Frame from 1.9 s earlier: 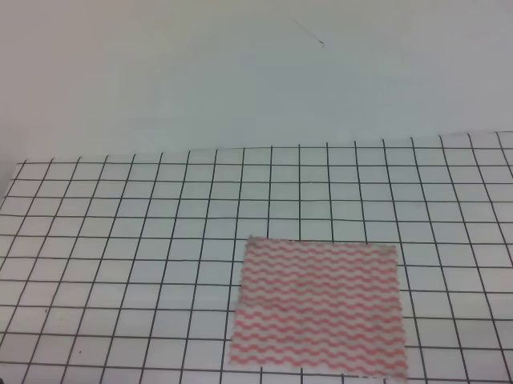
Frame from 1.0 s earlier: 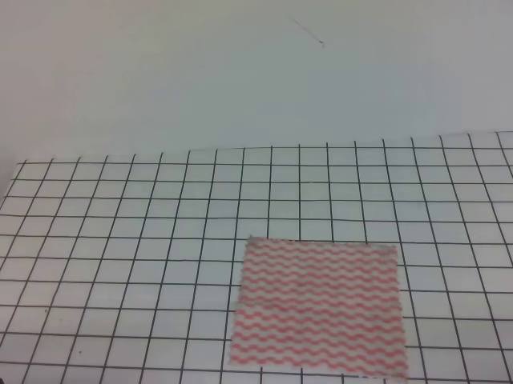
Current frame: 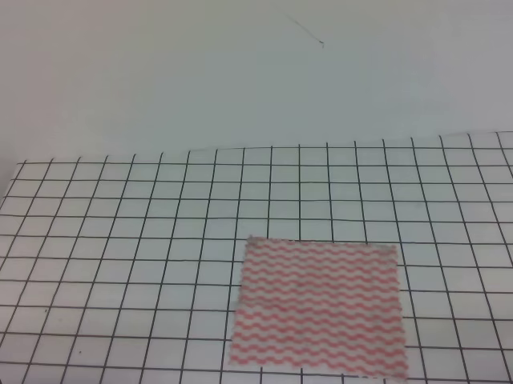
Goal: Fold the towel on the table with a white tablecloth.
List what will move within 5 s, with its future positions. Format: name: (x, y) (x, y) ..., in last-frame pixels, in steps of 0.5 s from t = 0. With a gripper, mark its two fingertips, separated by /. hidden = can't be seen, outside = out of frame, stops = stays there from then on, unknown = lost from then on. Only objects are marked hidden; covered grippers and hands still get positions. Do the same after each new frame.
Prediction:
robot's left gripper: outside outside outside (14, 337)/(14, 337) (104, 330)/(104, 330) (142, 333)/(142, 333) (147, 343)/(150, 344) (142, 348)/(153, 350) (144, 349)/(154, 351) (145, 350)/(155, 352) (143, 356)/(153, 358)
robot's right gripper: outside outside outside outside outside (433, 345)/(455, 334) (393, 352)/(421, 349) (388, 349)/(416, 348) (383, 355)/(411, 354) (371, 327)/(391, 326) (390, 368)/(404, 355)

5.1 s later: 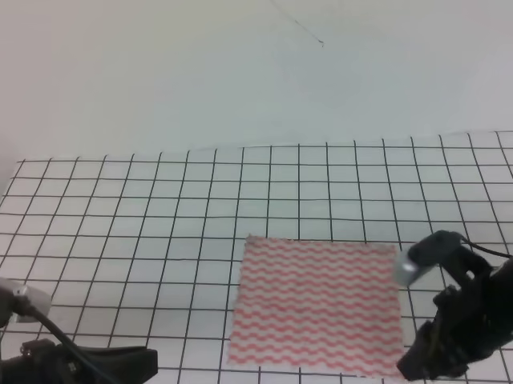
pink and white wavy striped towel: (318, 308) (318, 308) (318, 308) (318, 307) (317, 305) (316, 299) (316, 288) (319, 278) (321, 273) stops
robot's left gripper: (141, 358)/(152, 361) (130, 348)/(142, 354) (131, 348)/(143, 354) (132, 350)/(143, 355) (132, 351)/(144, 356) (129, 347)/(141, 352) (125, 350)/(138, 355) stops
robot's right gripper: (396, 380)/(410, 362) outside/(410, 345) outside/(401, 348) outside/(396, 351) (395, 379)/(396, 369) (381, 333)/(382, 332) (382, 285)/(382, 285) (385, 259)/(385, 258) (389, 251)/(389, 251) stops

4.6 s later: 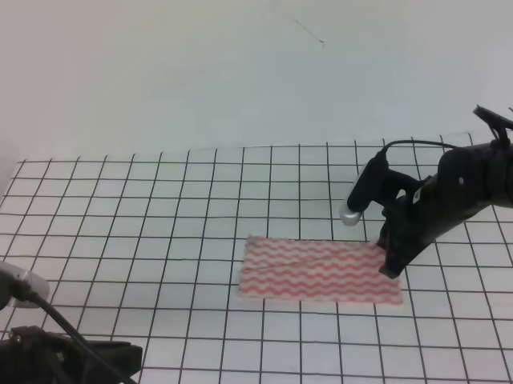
robot's left gripper: (124, 350)/(136, 354) (125, 350)/(137, 354) (125, 355)/(137, 358) (114, 321)/(126, 320) (129, 314)/(140, 313) (129, 309)/(141, 308) stops
robot's right gripper: (385, 244)/(386, 244) (390, 249)/(390, 248) (380, 244)/(393, 219) (310, 241)/(327, 207) (282, 249)/(291, 219) (290, 287)/(295, 259) (286, 280)/(289, 265) (271, 277)/(273, 260) (269, 286)/(270, 266) (266, 260)/(266, 257) (267, 248)/(267, 247)

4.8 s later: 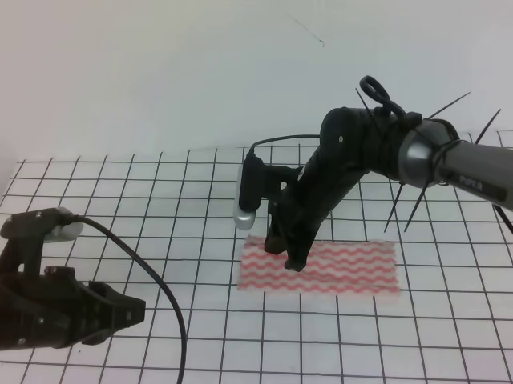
pink and white wavy striped towel: (318, 266) (318, 266) (318, 265) (317, 265) (317, 265) (317, 265) (317, 265) (316, 263) (315, 262) (313, 261) (306, 261)
robot's left gripper: (131, 308)/(142, 307) (134, 314)/(145, 313) (135, 317)/(147, 316) (138, 316)/(149, 316) (168, 275)/(180, 278) (191, 248)/(210, 253) (188, 241)/(213, 247) stops
robot's right gripper: (266, 249)/(266, 248) (266, 249)/(267, 245) (275, 239)/(280, 211) (342, 226)/(355, 201) (373, 216)/(392, 203) (378, 244)/(400, 236) (378, 244)/(405, 240) (375, 257)/(403, 253) (361, 266)/(393, 263) (365, 259)/(382, 257) (362, 246)/(365, 246)

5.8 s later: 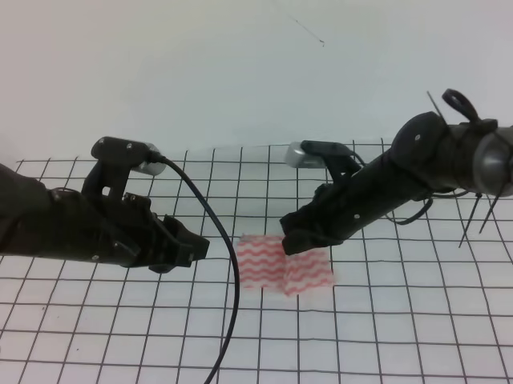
pink and white wavy striped towel: (285, 263) (280, 262) (275, 261) stops
robot's left gripper: (187, 239)/(213, 246) (188, 241)/(213, 249) (188, 242)/(213, 249) (203, 243)/(228, 250) (240, 245)/(263, 251) (240, 249)/(263, 256) (241, 232)/(264, 239) (246, 234)/(265, 240) (247, 246)/(261, 251) (254, 224)/(262, 227) (240, 173)/(242, 174)
robot's right gripper: (288, 248)/(291, 247) (254, 245)/(257, 245) (229, 247)/(243, 244) (257, 221)/(268, 218) (290, 240)/(291, 240) (301, 260)/(302, 260) (303, 251)/(304, 251) (298, 237)/(299, 236) (300, 231)/(301, 230) (282, 242)/(283, 242) (286, 200)/(286, 200)

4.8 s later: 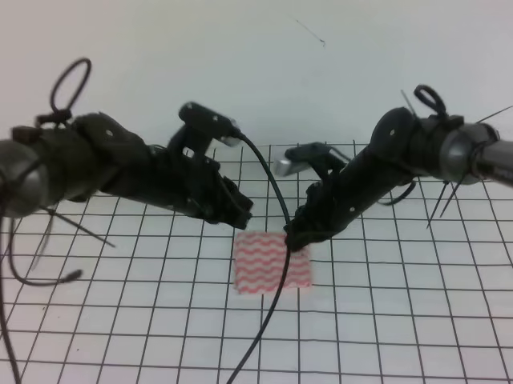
robot's left gripper: (248, 197)/(252, 198) (218, 124)/(220, 124) (134, 124)/(135, 124) (127, 309)/(127, 309) (138, 370)/(138, 370) (127, 370)/(127, 370) outside outside stops
robot's right gripper: (286, 237)/(286, 237) (316, 109)/(316, 108) (458, 26)/(459, 26) outside outside outside outside outside outside outside outside

